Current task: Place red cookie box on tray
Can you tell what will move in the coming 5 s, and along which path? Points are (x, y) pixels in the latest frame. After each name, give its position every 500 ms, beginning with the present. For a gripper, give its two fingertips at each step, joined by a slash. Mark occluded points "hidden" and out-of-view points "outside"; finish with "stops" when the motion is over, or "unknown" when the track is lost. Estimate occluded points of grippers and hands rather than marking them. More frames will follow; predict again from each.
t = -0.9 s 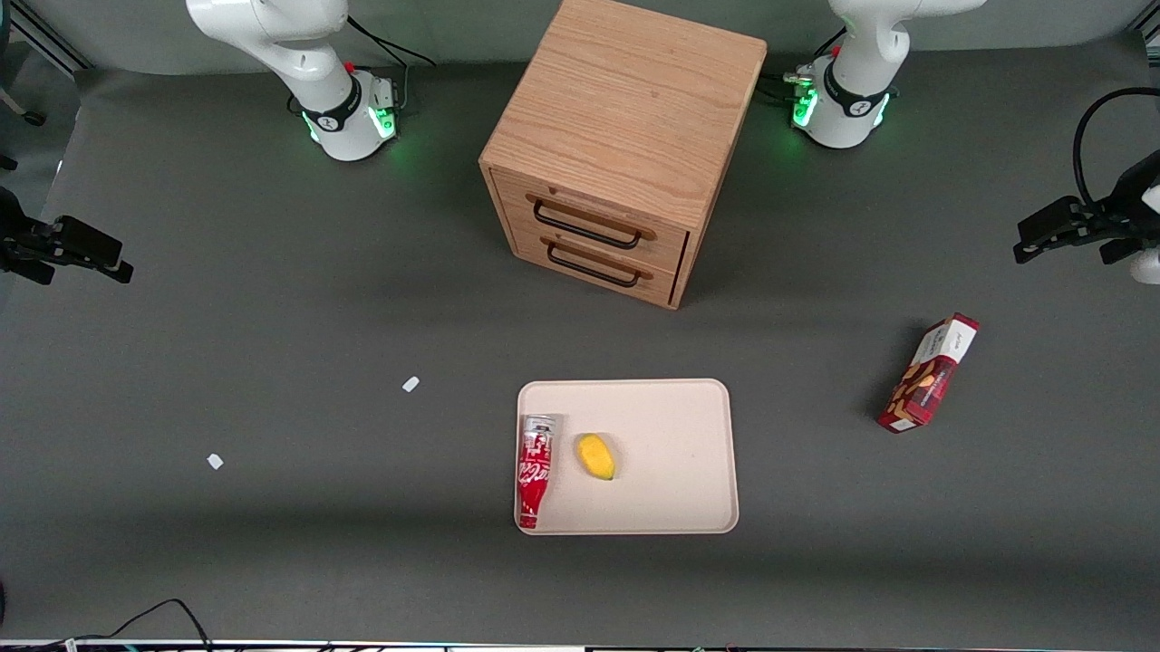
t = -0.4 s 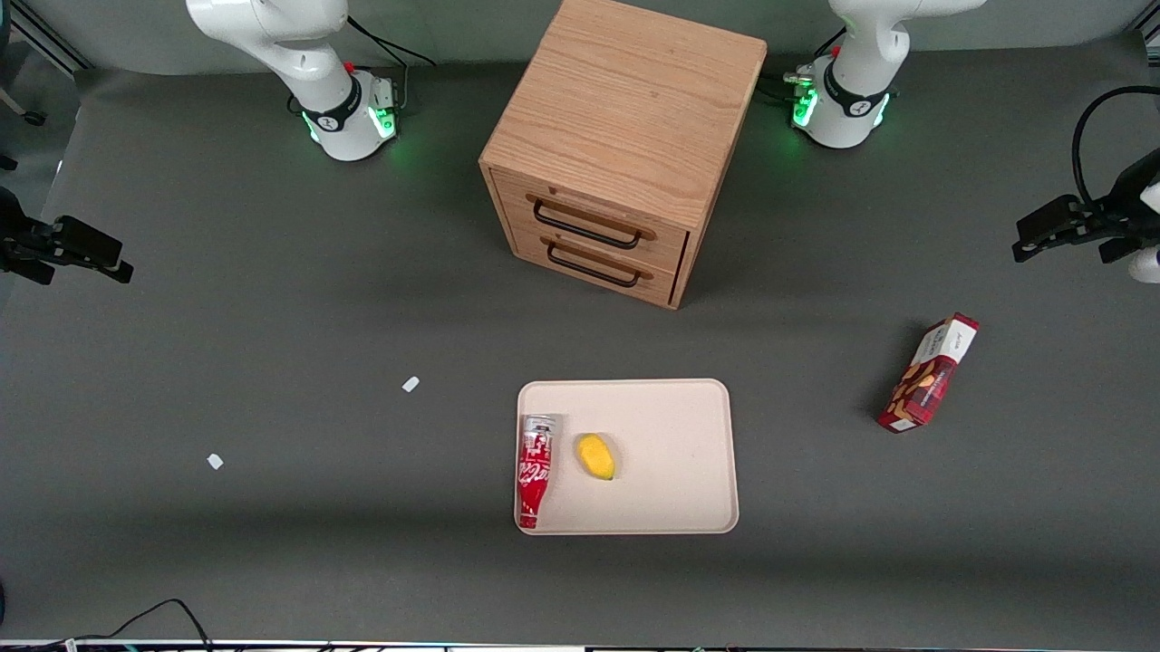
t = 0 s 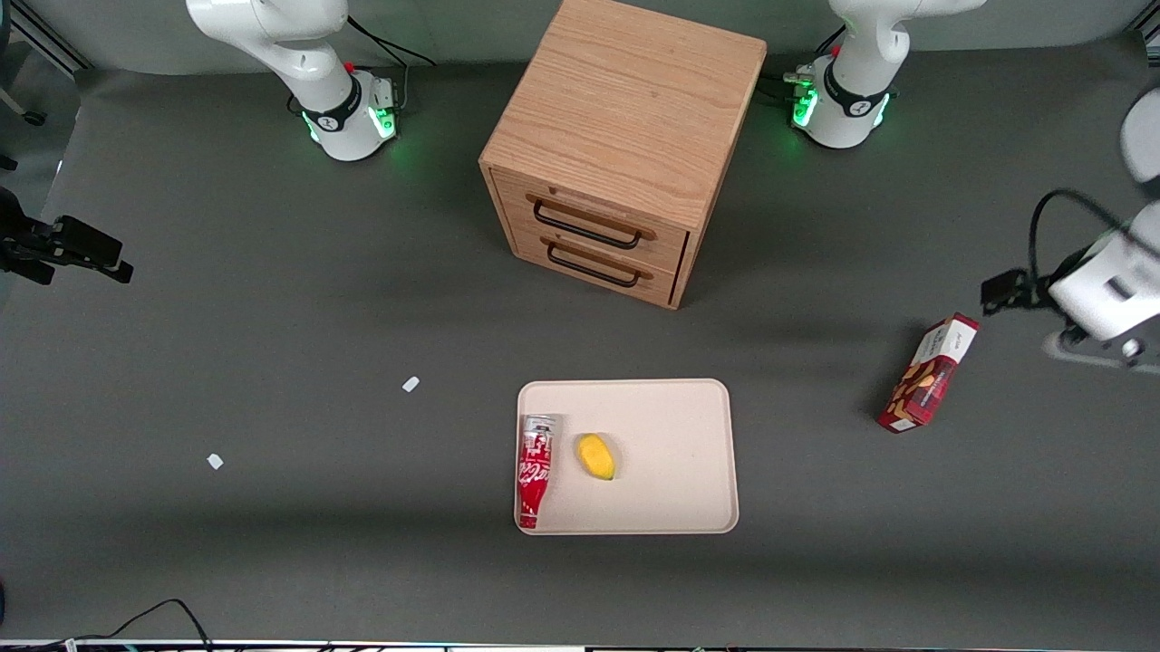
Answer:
red cookie box: (930, 373) (930, 373) (930, 373) (928, 374) (938, 375) (947, 373) (836, 390) (745, 426) (723, 439) stops
gripper: (988, 309)/(1063, 320) (919, 366)/(976, 388) (913, 363)/(964, 386) (916, 371)/(937, 381) (929, 375)/(937, 379) (948, 377)/(957, 379) (823, 390)/(832, 391) (737, 432)/(744, 433) (718, 442)/(726, 442) (719, 445)/(727, 445) (703, 448)/(727, 447)

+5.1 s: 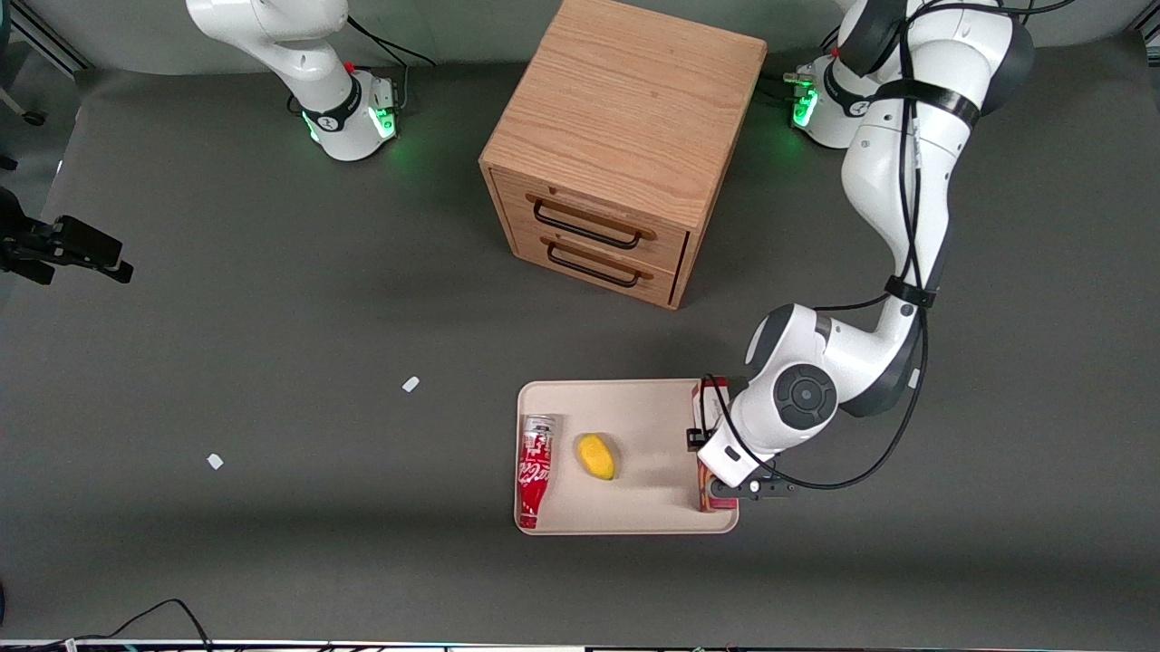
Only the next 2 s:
gripper: (698, 448)/(730, 448) (690, 450)/(742, 450) (748, 441)/(807, 437) (935, 342)/(1006, 336) (1025, 246)/(1108, 244)

